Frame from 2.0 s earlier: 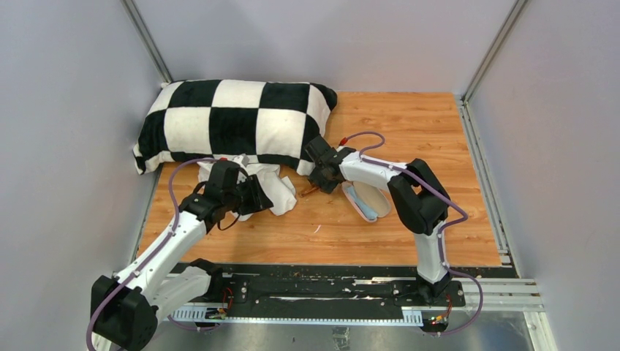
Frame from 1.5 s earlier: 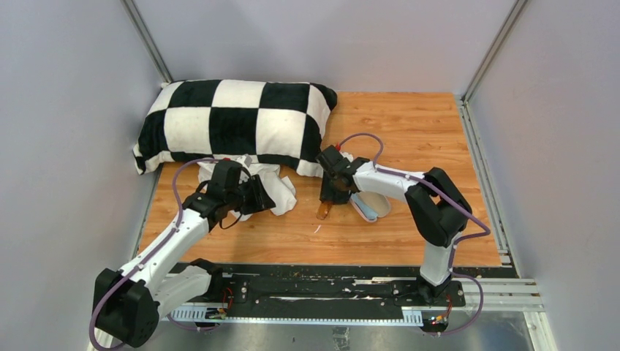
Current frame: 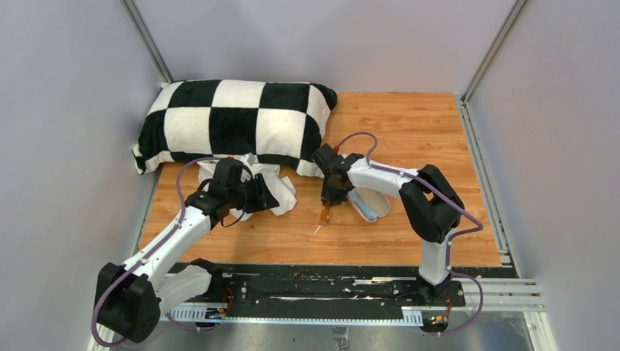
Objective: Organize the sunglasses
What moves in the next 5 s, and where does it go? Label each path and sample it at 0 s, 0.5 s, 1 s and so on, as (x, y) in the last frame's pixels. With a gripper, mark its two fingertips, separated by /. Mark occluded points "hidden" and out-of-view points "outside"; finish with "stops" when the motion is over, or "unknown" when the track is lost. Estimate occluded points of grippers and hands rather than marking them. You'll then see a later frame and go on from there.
orange sunglasses: (326, 208) (368, 197) (411, 198) (415, 204) (413, 204) (405, 202) (390, 196) (384, 199) (378, 202) (373, 205) (373, 205)
robot's left gripper: (271, 205)/(278, 203) (282, 207)/(291, 206) (345, 177)/(355, 179) (342, 177)/(351, 179) (340, 205)/(349, 209) (347, 197)/(357, 201) (333, 197)/(342, 199) (329, 200)/(338, 201) (330, 200)/(339, 201) (330, 200)/(339, 201) (338, 195)/(349, 196)
robot's right gripper: (326, 204)/(329, 204) (339, 188)/(342, 188) (411, 190)/(414, 192) (415, 196)/(417, 198) (412, 198)/(414, 199) (407, 199)/(410, 201) (382, 184)/(385, 185) (369, 189)/(371, 190) (369, 193)/(372, 194) (371, 202)/(374, 203) (371, 202)/(374, 203)

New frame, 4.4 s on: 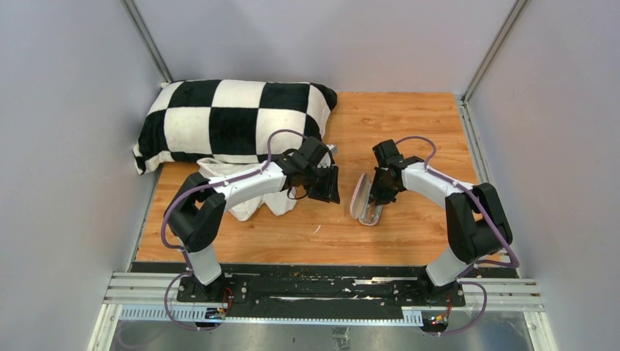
robot's left gripper: (330, 200)/(339, 201) (335, 198)/(346, 199) (350, 189)/(361, 190) (355, 191)/(360, 192) stops

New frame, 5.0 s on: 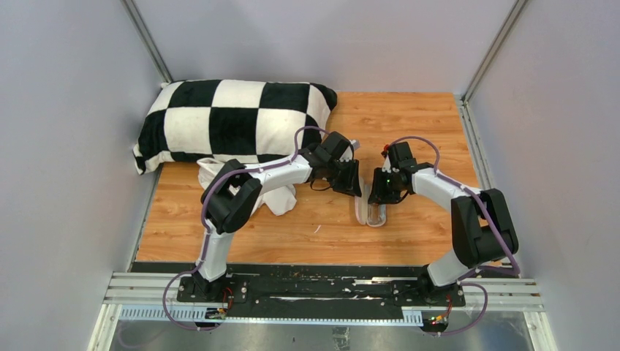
robot's left gripper: (356, 195)/(361, 195) (356, 195)/(361, 196) (356, 195)/(362, 195) (357, 195)/(362, 195) (358, 193)/(363, 194) (366, 190)/(370, 190) (381, 209)/(386, 209) (361, 184)/(367, 185) (328, 191)/(335, 192) (324, 195)/(331, 196) (325, 195)/(332, 196)
robot's right gripper: (369, 202)/(375, 203) (368, 198)/(379, 200) (386, 190)/(395, 193) (389, 199)/(393, 202) (388, 203)/(390, 205) (386, 205)/(387, 206) (383, 203)/(385, 204) (385, 199)/(401, 210) (364, 191)/(389, 199) (365, 204)/(383, 207) (367, 198)/(393, 202)

